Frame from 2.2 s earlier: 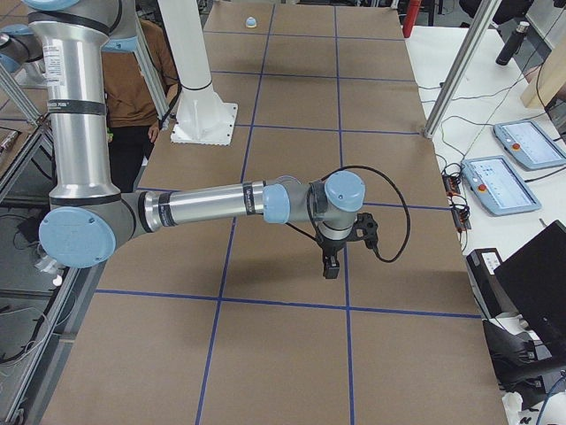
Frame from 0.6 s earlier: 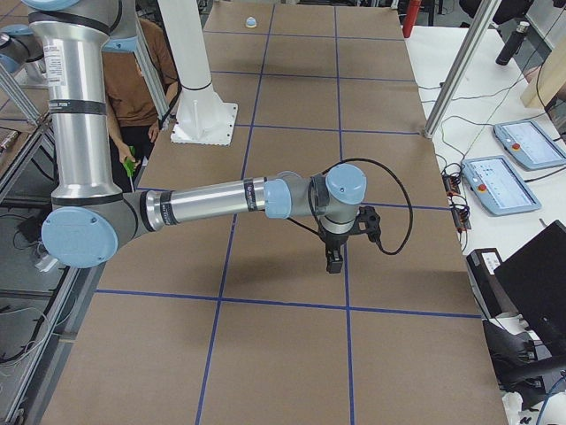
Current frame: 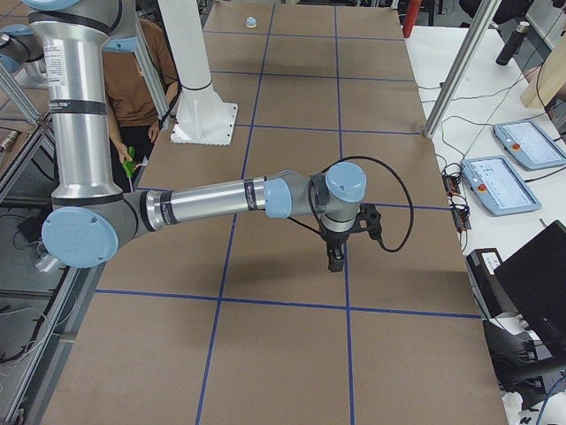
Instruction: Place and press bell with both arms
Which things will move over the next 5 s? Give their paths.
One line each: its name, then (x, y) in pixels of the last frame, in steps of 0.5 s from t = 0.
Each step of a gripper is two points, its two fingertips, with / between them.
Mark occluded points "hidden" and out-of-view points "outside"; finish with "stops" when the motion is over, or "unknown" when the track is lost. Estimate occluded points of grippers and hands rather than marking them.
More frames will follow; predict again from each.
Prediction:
small blue and white bell: (251, 22) (251, 22) (251, 22) (251, 22) (251, 22) (251, 22) (251, 22) (251, 23) (252, 24) (252, 25) (269, 33)
robot's left gripper: outside/(304, 1) (295, 1)/(292, 9) (277, 10)/(273, 17) (266, 17)/(263, 24) (258, 15)/(255, 22) (256, 18)/(252, 25) (254, 19)/(250, 26) (254, 20)/(250, 27) (253, 21)/(249, 27) (254, 24)/(251, 28) (267, 33)/(264, 36)
robot's right gripper: (326, 239)/(332, 268) (328, 238)/(335, 266) (327, 235)/(334, 263) (325, 232)/(333, 259) (325, 230)/(333, 257) stops

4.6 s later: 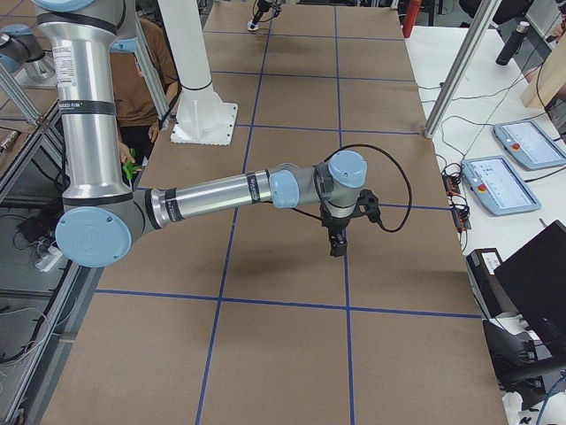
small blue and white bell: (252, 26) (273, 34) (288, 54) (303, 76) (310, 94) (308, 107) (305, 120) (304, 126) stops
robot's left gripper: (254, 25)/(251, 29) (273, 35)/(271, 38) (306, 43)/(304, 48) (315, 67)/(313, 73) (314, 98)/(313, 106) (308, 116)/(307, 125) (306, 121)/(305, 130) (306, 122)/(305, 131) (319, 110)/(318, 122) (329, 74)/(329, 83) (332, 46)/(330, 54)
robot's right gripper: (325, 227)/(334, 253) (327, 226)/(335, 252) (330, 225)/(339, 251) (330, 223)/(340, 249) (328, 222)/(338, 248) (327, 222)/(336, 247) (326, 221)/(336, 246) (326, 217)/(336, 242) (337, 191)/(345, 214) (338, 142)/(341, 160) (318, 118)/(318, 121)

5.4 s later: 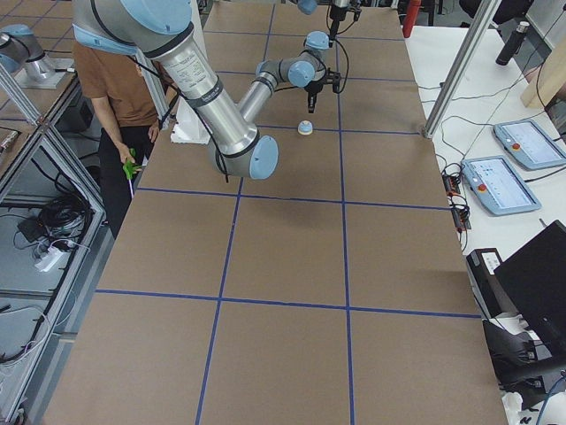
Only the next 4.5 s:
robot's left gripper: (331, 39)/(329, 47) (330, 38)/(327, 45) (330, 37)/(327, 45) (330, 37)/(327, 45) (330, 32)/(326, 39) (330, 13)/(324, 20) outside/(321, 6) outside stops
robot's right gripper: (309, 114)/(309, 114) (305, 119)/(305, 119) (305, 122)/(305, 122) (310, 120)/(310, 120) (325, 143)/(325, 143) (338, 178)/(339, 196) (340, 218)/(345, 244) (335, 239)/(341, 267) (333, 245)/(338, 274) (332, 245)/(337, 274)

